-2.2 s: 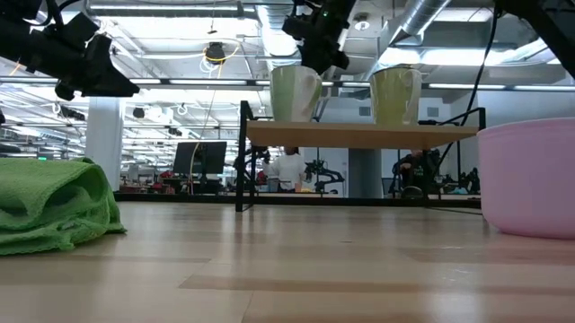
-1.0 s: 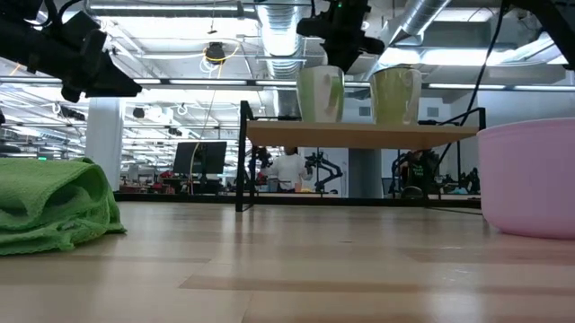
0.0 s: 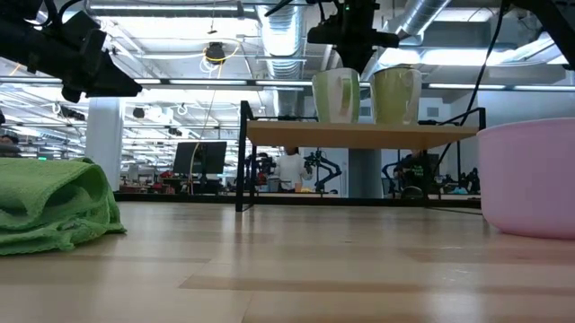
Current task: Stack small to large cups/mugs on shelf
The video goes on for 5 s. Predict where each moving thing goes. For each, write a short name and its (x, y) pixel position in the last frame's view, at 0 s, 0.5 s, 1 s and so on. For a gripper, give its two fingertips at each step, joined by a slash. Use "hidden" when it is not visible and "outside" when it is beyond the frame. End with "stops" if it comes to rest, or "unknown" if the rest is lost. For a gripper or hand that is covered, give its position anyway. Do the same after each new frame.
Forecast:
robot's right gripper: (351, 86)/(351, 86) (353, 88)/(353, 88) (352, 89)/(355, 88) (350, 89)/(355, 89) (347, 89)/(357, 88) (346, 88)/(359, 88) (346, 81)/(359, 81) (347, 24)/(360, 29) outside outside (434, 24)/(418, 31)

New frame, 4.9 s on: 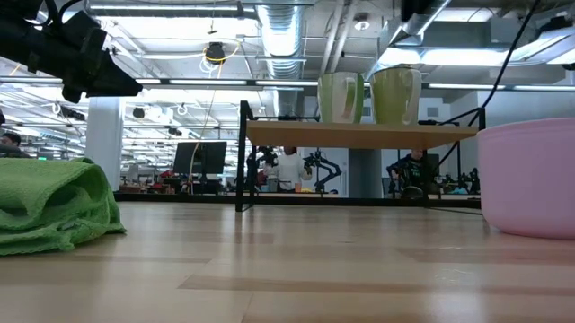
pink mug: (547, 178) (547, 178) (547, 178) (547, 178) (547, 178) (547, 178) (548, 178) (548, 178) (548, 178) (553, 178) (525, 150)
robot's right gripper: (419, 12)/(406, 19) (474, 51)/(449, 57) (511, 86)/(481, 89) (502, 117)/(472, 118) (502, 115)/(472, 118) (501, 115)/(471, 118) (506, 133)/(474, 134) (505, 138)/(474, 140) (512, 164)/(484, 165) (501, 165)/(494, 165) (483, 150)/(483, 150)

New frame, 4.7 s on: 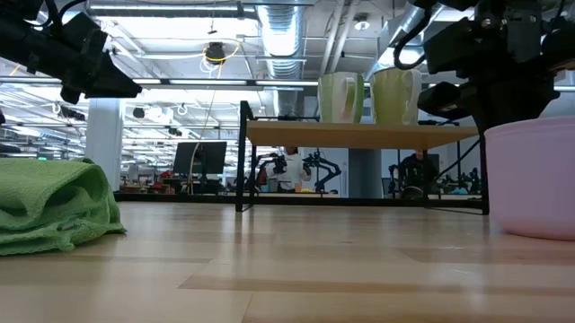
pink mug: (554, 178) (506, 131) (469, 96) (431, 61) (418, 36) (408, 39) (402, 47) (382, 54) (355, 57) (327, 51) (329, 56)
robot's right gripper: (499, 165)/(498, 165) (465, 128)/(465, 128) (420, 64)/(420, 64) (416, 65)/(416, 65) (405, 44)/(405, 44) (396, 45)/(396, 45) (389, 48)/(389, 48) (369, 51)/(369, 51) (335, 48)/(335, 48) (319, 48)/(319, 48) (320, 51)/(320, 51)

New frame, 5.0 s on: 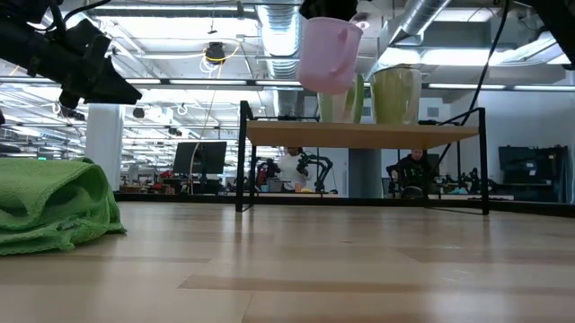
pink mug: (329, 56) (322, 60) (312, 61) (302, 62) (292, 63) (291, 64) (287, 71) (280, 94) (285, 97) (290, 100) (290, 100)
robot's right gripper: (320, 51)/(320, 51) (314, 55)/(314, 55) (300, 52)/(300, 52) (294, 58)/(294, 58) (288, 55)/(288, 55) (288, 55)/(288, 55) (289, 58)/(289, 58) (283, 85)/(283, 85) (288, 92)/(288, 92) stops

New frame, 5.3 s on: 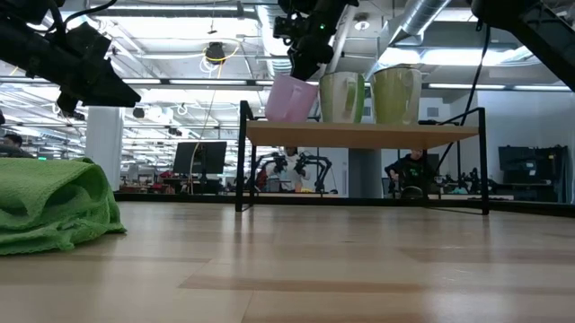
robot's right gripper: (288, 92)/(288, 91) (289, 92)/(287, 91) (285, 90)/(284, 89) (284, 89)/(283, 89) (284, 89)/(283, 89) (285, 90)/(284, 89) (291, 84)/(291, 81) (309, 2)/(310, 2) outside outside (416, 21)/(420, 20)

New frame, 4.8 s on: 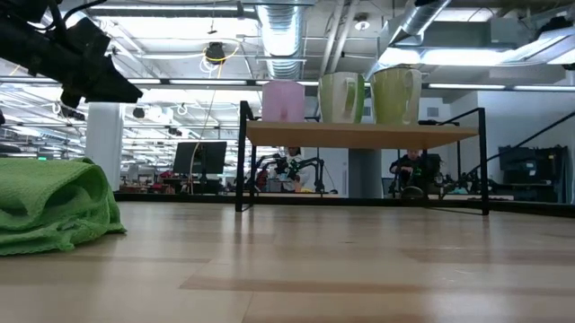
robot's left gripper: (137, 100)/(141, 97) (138, 93)/(142, 90) (137, 85)/(141, 84) (136, 85)/(141, 84) (141, 79)/(145, 78) (145, 76)/(148, 75) (154, 86)/(157, 85) (157, 103)/(159, 102) stops
robot's right gripper: (413, 4)/(416, 3) (421, 54)/(425, 53) (429, 54)/(433, 54) (433, 62)/(438, 62) (461, 76)/(467, 76) (462, 99)/(467, 100) (461, 104)/(466, 104) (461, 111)/(466, 112) (461, 116)/(467, 116) (463, 117)/(469, 117) (462, 121)/(468, 120)

